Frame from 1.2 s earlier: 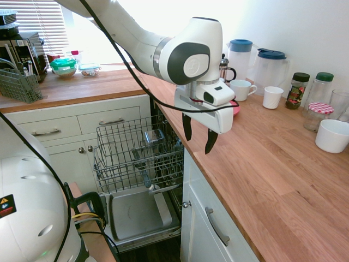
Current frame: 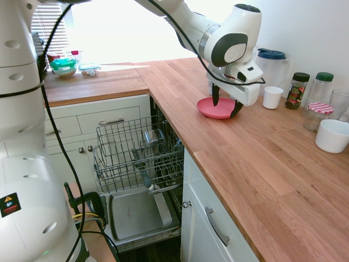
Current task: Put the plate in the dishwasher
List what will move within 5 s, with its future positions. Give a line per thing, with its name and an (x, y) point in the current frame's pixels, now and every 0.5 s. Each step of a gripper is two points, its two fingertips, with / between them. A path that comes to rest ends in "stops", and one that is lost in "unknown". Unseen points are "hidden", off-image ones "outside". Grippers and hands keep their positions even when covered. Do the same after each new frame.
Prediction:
pink plate: (218, 108) (218, 108) (218, 108) (218, 108) (218, 107) (216, 106) (212, 101) (204, 91) (178, 83) (172, 85) (149, 95)
gripper: (232, 116)/(217, 104) (235, 116)/(221, 103) (237, 118)/(224, 105) (236, 118)/(223, 105) (233, 119)/(222, 107) (229, 117)/(224, 112) (227, 114)/(226, 113) (221, 89)/(221, 89) (194, 75)/(194, 75) (187, 72)/(187, 72) (155, 78)/(155, 78)

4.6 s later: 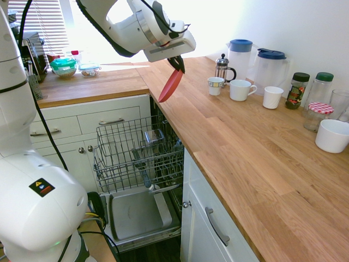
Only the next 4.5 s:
pink plate: (171, 85) (143, 98) (134, 109) (128, 118) (124, 125) (123, 130) (121, 134) (121, 139) (122, 141) (118, 144)
gripper: (184, 72)/(184, 72) (149, 80)/(149, 80) (137, 88)/(137, 88) (126, 102)/(126, 102) (121, 108)/(121, 108) (121, 112)/(121, 112) (117, 115)/(117, 115) (118, 123)/(118, 123) (119, 124)/(119, 124) (119, 126)/(117, 128)

